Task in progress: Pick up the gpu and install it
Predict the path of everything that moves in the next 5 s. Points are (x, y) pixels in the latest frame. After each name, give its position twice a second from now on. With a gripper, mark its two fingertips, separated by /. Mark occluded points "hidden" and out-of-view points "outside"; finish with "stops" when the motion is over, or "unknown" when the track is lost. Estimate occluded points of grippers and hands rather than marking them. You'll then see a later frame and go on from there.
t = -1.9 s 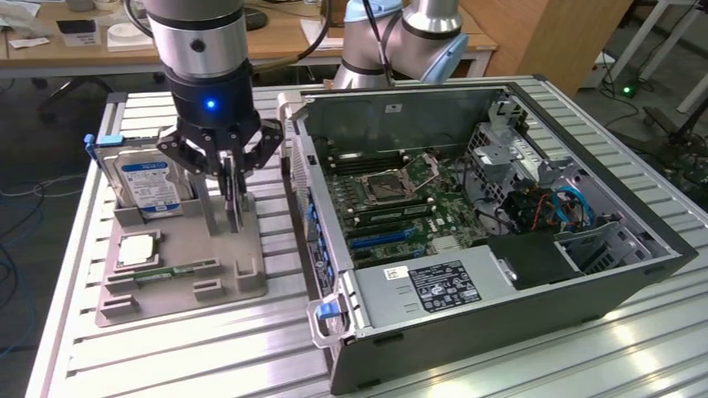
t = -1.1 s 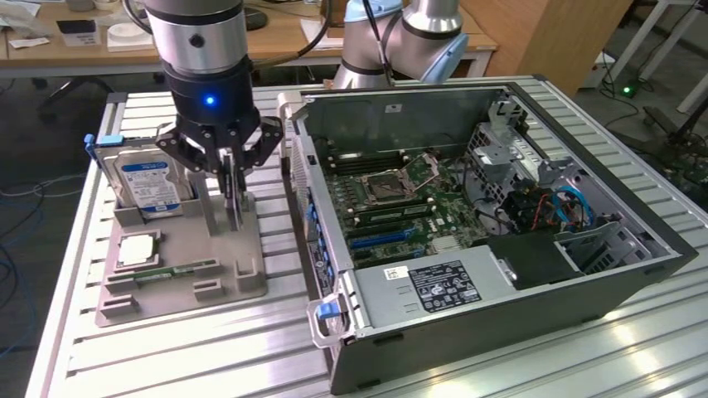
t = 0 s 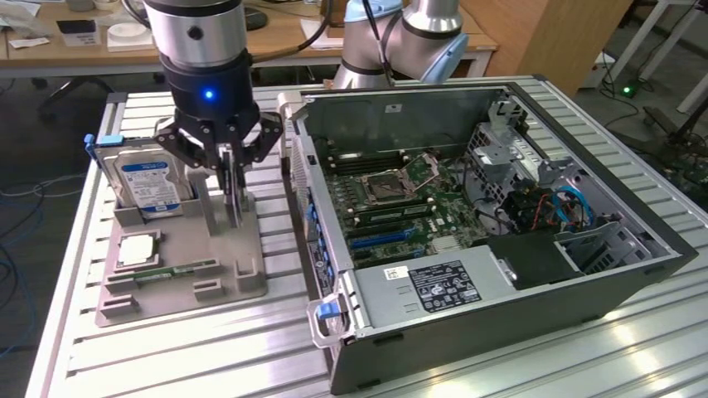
graphics card: (232, 188) (232, 186) (232, 186) (232, 184) (232, 183) (232, 181) (232, 179) (231, 178) stops

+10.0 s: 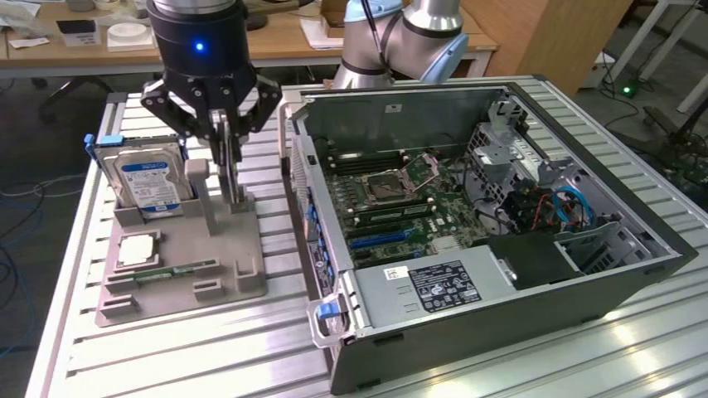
graphics card: (228, 160) (228, 159) (227, 157) (227, 155) (227, 154) (227, 153) (226, 150) (226, 148) (225, 146) stops
gripper: (235, 159)/(220, 160) (235, 157)/(219, 158) (235, 156)/(219, 157) (235, 155)/(219, 156) (235, 153)/(219, 155) (234, 152)/(218, 153) (234, 150)/(218, 151) (234, 148)/(217, 149) (233, 146)/(217, 147) stops

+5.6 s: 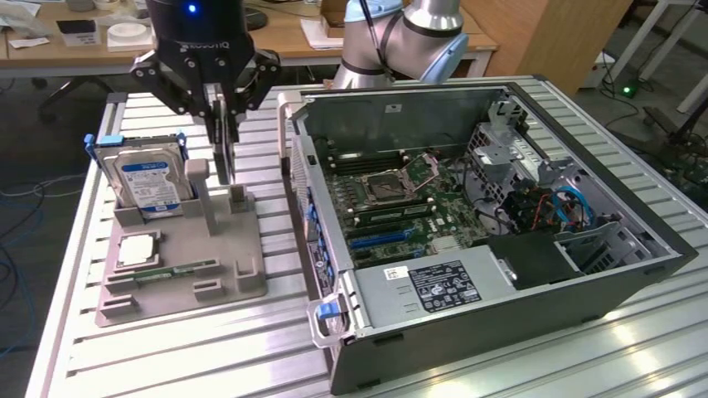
graphics card: (223, 138) (223, 136) (223, 134) (222, 131) (221, 127) (221, 124) (221, 121) (221, 118) (220, 116) stops
gripper: (232, 139)/(216, 140) (232, 137)/(215, 138) (232, 135)/(215, 136) (231, 131)/(214, 132) (230, 128)/(213, 129) (230, 125)/(213, 126) (229, 122)/(212, 123) (229, 119)/(212, 120) (229, 116)/(211, 117) stops

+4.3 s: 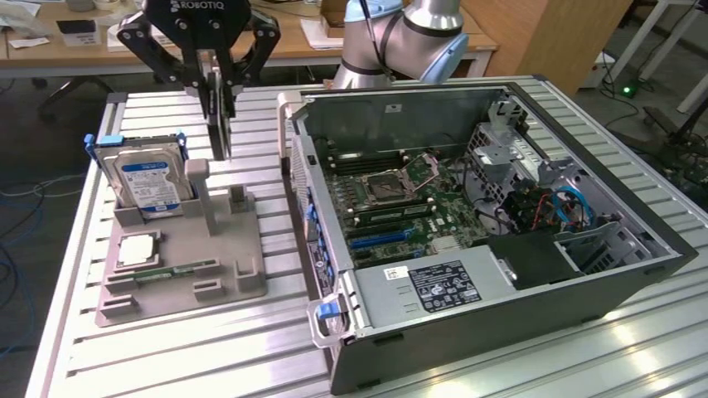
graphics card: (220, 114) (219, 112) (219, 109) (219, 107) (220, 106) (222, 105) (223, 104) (225, 103) (236, 102) (248, 100) (259, 99)
gripper: (228, 115)/(211, 116) (228, 113)/(210, 113) (228, 110)/(210, 111) (227, 108)/(209, 109) (227, 105)/(209, 106) (227, 105)/(209, 105) (228, 104)/(210, 105) (235, 104)/(217, 105) (245, 103)/(227, 104) (255, 103)/(238, 103) (265, 102)/(248, 103)

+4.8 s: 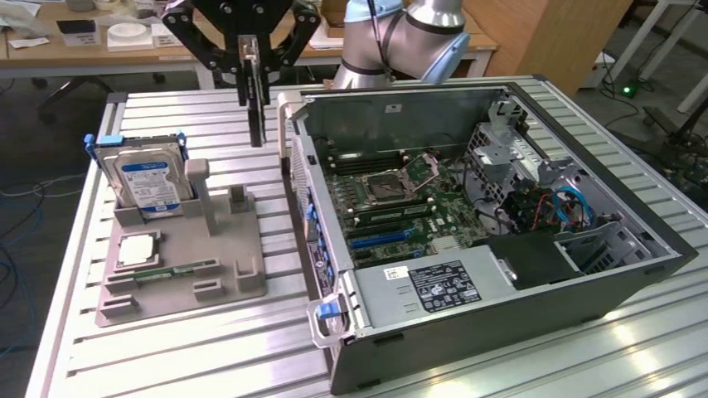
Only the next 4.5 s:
graphics card: (256, 99) (265, 99) (274, 98) (282, 98) (290, 98) (298, 97) (306, 97) (315, 97) (323, 97) (331, 96)
gripper: (262, 102)/(244, 103) (271, 102)/(254, 102) (278, 101)/(261, 102) (286, 101)/(269, 101) (292, 100)/(275, 101) (301, 100)/(284, 100) (308, 99)/(292, 100) (316, 98)/(300, 99) (324, 98)/(308, 99) (332, 97)/(316, 98)

